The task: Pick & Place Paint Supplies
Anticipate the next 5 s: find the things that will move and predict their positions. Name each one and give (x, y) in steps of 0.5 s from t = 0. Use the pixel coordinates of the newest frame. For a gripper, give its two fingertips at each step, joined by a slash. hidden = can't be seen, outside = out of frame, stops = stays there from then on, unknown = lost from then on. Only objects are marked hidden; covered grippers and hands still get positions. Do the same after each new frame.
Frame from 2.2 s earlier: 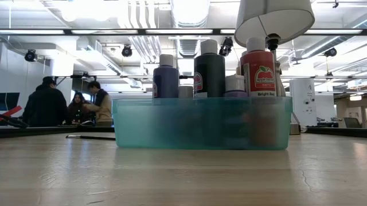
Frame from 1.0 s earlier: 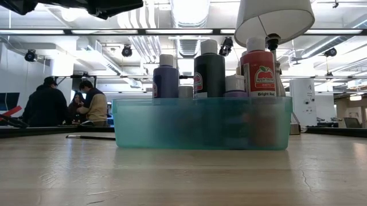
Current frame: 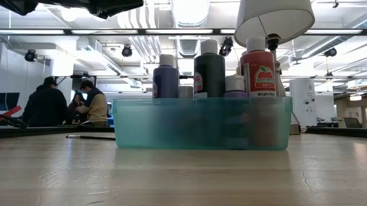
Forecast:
robot's left gripper: (143, 3)/outside (143, 2)/outside (144, 1)/outside (144, 1)/outside (144, 8)/(144, 4) (117, 48)/(118, 49) (81, 76)/(81, 77) (72, 101)/(66, 102) (70, 122)/(60, 123) (71, 132)/(62, 134) (68, 133)/(59, 135)

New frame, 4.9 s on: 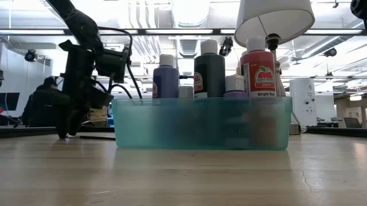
thin black paintbrush: (95, 138) (88, 134) (81, 130) (73, 126) hidden hidden hidden hidden hidden hidden hidden
robot's left gripper: (68, 133)/(59, 135) (64, 134)/(60, 134) (57, 132)/(56, 132) (39, 114)/(39, 114) (86, 76)/(86, 76) (144, 12)/(144, 11) (175, 0)/(175, 0) outside outside outside outside

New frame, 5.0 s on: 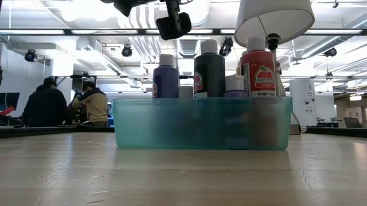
robot's left gripper: outside outside outside outside outside (182, 1)/outside (173, 2)/outside outside outside outside outside

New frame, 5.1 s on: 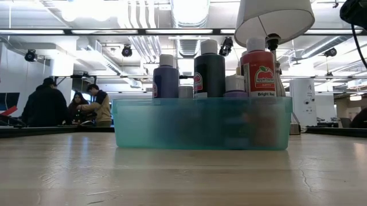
robot's left gripper: outside outside outside outside (126, 16)/(126, 13) (60, 11)/(57, 5) outside outside outside outside outside

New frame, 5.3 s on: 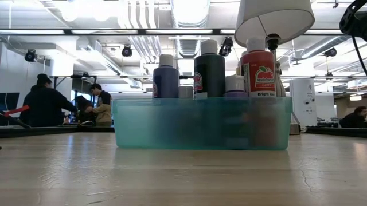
black-handled paintbrush: (1, 148) (2, 147) (25, 81) (38, 1) hidden hidden hidden hidden hidden hidden hidden

